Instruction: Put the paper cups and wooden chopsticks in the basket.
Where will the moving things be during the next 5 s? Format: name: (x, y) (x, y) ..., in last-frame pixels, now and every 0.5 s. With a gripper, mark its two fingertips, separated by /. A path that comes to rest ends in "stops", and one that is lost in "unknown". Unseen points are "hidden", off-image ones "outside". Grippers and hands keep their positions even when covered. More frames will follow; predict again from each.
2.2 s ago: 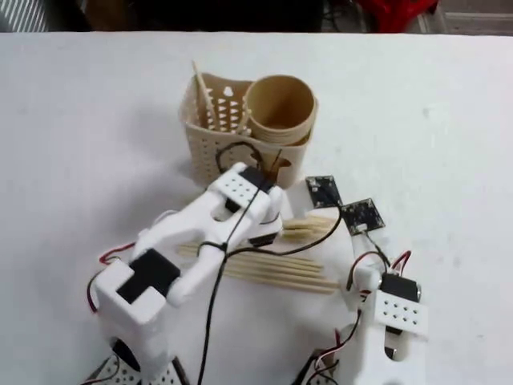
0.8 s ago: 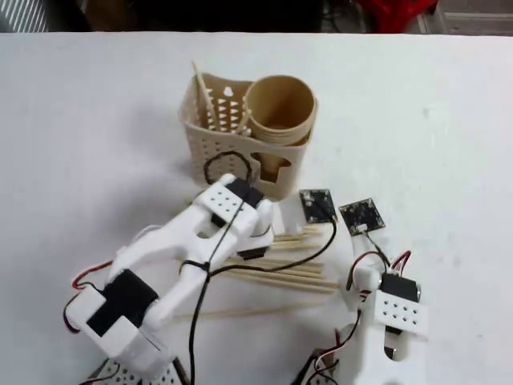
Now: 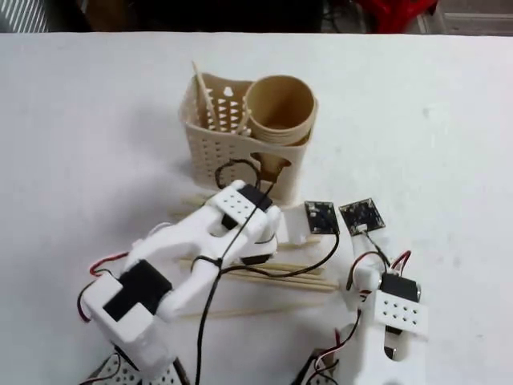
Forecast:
wooden chopstick: (247, 232) (241, 214) (236, 143) (211, 47) (210, 50) (205, 79) (206, 109) stops
left gripper: (247, 237)/(246, 229) (243, 217)/(241, 210) (247, 138)/(240, 132) (224, 30)/(213, 28) (224, 11)/(209, 8) (216, 10)/(196, 7) (213, 22)/(189, 18) (209, 71)/(188, 62) (229, 225)/(223, 202) (237, 263)/(234, 241) (247, 262)/(244, 242)

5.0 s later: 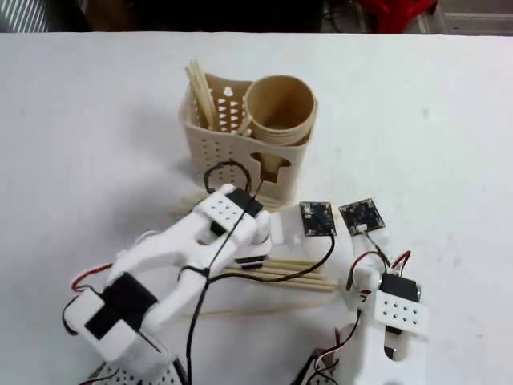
wooden chopstick: (249, 261) (249, 259) (248, 253) (244, 242) (240, 184) (199, 72) (198, 47) (205, 74) (209, 107) stops
left gripper: (247, 262)/(244, 242) (248, 261)/(247, 245) (249, 257)/(248, 249) (244, 246)/(243, 239) (244, 188)/(239, 181) (208, 41)/(193, 40) (207, 14)/(192, 14) (211, 38)/(192, 37) (213, 100)/(193, 93) (225, 208)/(213, 191) (242, 270)/(239, 248)

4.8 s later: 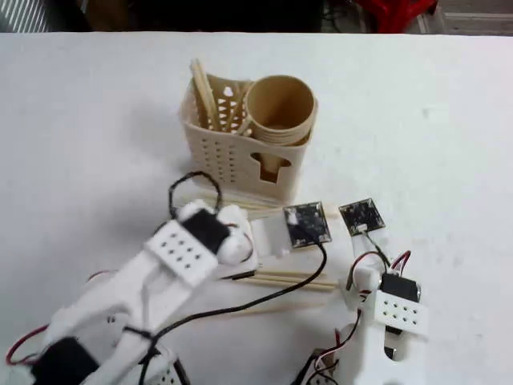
wooden chopstick: (258, 278) (258, 278) (258, 278) (257, 273) (255, 253) (255, 250) (255, 247) (253, 236) (252, 233) stops
left gripper: (240, 261)/(237, 239) (244, 284)/(242, 261) (244, 281)/(240, 260) (242, 280)/(240, 259) (241, 262)/(237, 240) (244, 259)/(240, 238) (247, 255)/(244, 236) (242, 245)/(238, 225) (239, 241)/(231, 220) (241, 242)/(234, 219) (244, 237)/(239, 221)

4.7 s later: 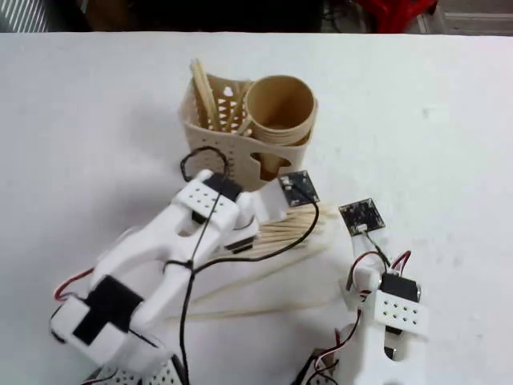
wooden chopstick: (252, 234) (252, 228) (248, 216) (241, 200) (222, 118) (211, 59) (207, 45) (202, 61) (198, 104) stops
left gripper: (242, 242)/(235, 219) (245, 233)/(242, 222) (242, 221)/(240, 213) (239, 205)/(235, 197) (231, 113)/(220, 107) (224, 42)/(208, 39) (219, 24)/(201, 22) (207, 51)/(181, 46) (166, 67)/(139, 64) (130, 112)/(106, 111) (95, 157)/(72, 159)
right gripper: (346, 290)/(362, 286) (346, 290)/(362, 286) (346, 290)/(362, 286) (346, 290)/(362, 286) (346, 290)/(362, 286) (346, 290)/(362, 286) (346, 290)/(362, 286) (346, 290)/(362, 286) (339, 292)/(354, 285) (300, 298)/(310, 285) (261, 305)/(266, 284)

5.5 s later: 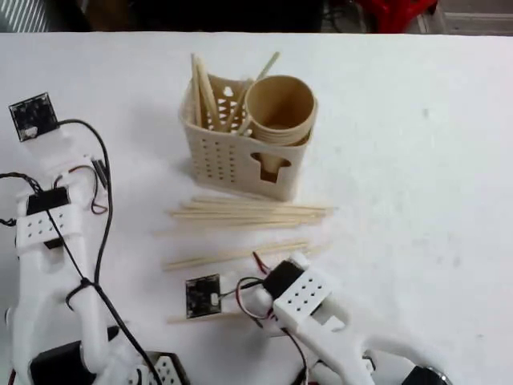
wooden chopstick: (245, 312) (245, 312) (245, 312) (245, 312) (245, 312) (246, 314) (247, 316) (249, 309) (252, 290) (255, 276) (254, 282)
right gripper: (269, 319)/(268, 297) (269, 314)/(269, 297) (270, 309)/(270, 293) (271, 303)/(270, 289) (256, 318)/(256, 298) (262, 319)/(262, 302) (268, 320)/(267, 306) (273, 313)/(272, 301) (275, 295)/(275, 285) (275, 281)/(275, 273) (268, 286)/(269, 275)

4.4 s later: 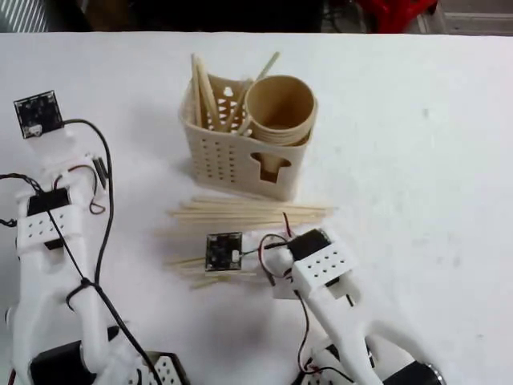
beige perforated basket: (247, 138) (247, 138) (247, 138) (247, 138) (247, 138) (247, 138) (247, 138) (247, 138) (247, 138) (248, 141) (245, 162)
stack of brown paper cups: (279, 117) (279, 117) (279, 117) (279, 117) (279, 117) (279, 117) (279, 117) (279, 117) (279, 117) (282, 122) (286, 166)
wooden chopstick: (210, 111) (210, 111) (210, 111) (210, 111) (210, 111) (210, 111) (210, 111) (210, 111) (210, 111) (211, 113) (215, 170)
wooden chopstick: (211, 107) (211, 107) (211, 107) (211, 107) (211, 107) (211, 107) (211, 107) (211, 107) (211, 107) (212, 111) (218, 169)
wooden chopstick: (198, 104) (198, 104) (198, 104) (198, 104) (198, 104) (198, 104) (198, 104) (198, 104) (198, 104) (199, 107) (206, 169)
wooden chopstick: (255, 274) (254, 281) (254, 287) (253, 294) (255, 280) (257, 266) (251, 231) (218, 112) (207, 75) (209, 96) (219, 168)
left gripper: (95, 156)/(75, 158) (95, 156)/(75, 158) (95, 156)/(75, 158) (95, 156)/(75, 158) (95, 156)/(75, 158) (95, 156)/(75, 158) (95, 156)/(75, 158) (95, 156)/(75, 158) (95, 156)/(75, 158) (95, 156)/(75, 158) (99, 168)/(79, 170)
right gripper: (277, 280)/(277, 272) (269, 285)/(270, 275) (262, 290)/(263, 278) (255, 295)/(256, 281) (255, 282)/(257, 270) (255, 269)/(258, 260) (248, 233)/(252, 227) (211, 109)/(220, 103) (194, 56)/(204, 51) (207, 96)/(225, 86) (222, 204)/(235, 185)

